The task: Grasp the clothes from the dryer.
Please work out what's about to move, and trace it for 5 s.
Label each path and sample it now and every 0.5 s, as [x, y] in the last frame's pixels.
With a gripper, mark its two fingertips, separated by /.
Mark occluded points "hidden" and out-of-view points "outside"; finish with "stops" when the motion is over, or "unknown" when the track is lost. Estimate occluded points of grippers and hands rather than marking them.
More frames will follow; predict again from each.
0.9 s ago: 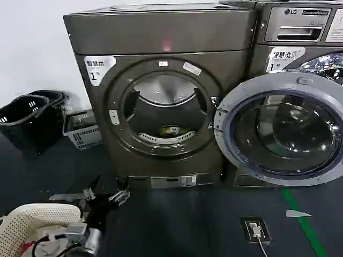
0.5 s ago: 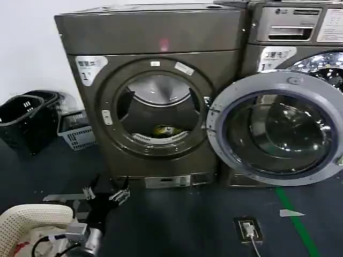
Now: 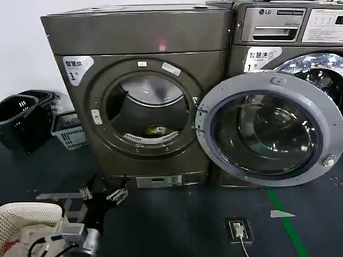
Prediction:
yellow garment: [159, 132] [151, 132] [149, 132] [147, 137] [149, 143] [151, 150] [152, 156] [150, 159] stops
robot's left gripper: [91, 171]/[115, 170] [90, 170]/[114, 169] [89, 167]/[114, 167] [89, 167]/[114, 166] [90, 167]/[115, 166] [90, 167]/[115, 166] [97, 162]/[121, 162] [108, 133]/[127, 133] [131, 115]/[147, 119] [152, 127]/[158, 140] [145, 141]/[143, 155]

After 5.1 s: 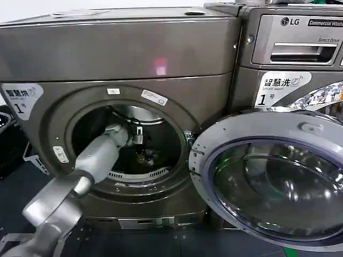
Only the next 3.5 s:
yellow garment: [150, 159] [150, 159] [151, 159] [151, 160] [156, 151] [157, 141] [148, 135] [143, 131]
robot's left gripper: [144, 142]/[142, 156] [147, 155]/[146, 169] [146, 166]/[146, 166] [148, 165]/[148, 165] [150, 139]/[150, 139] [139, 116]/[139, 116] [127, 116]/[127, 116] [126, 117]/[126, 117]

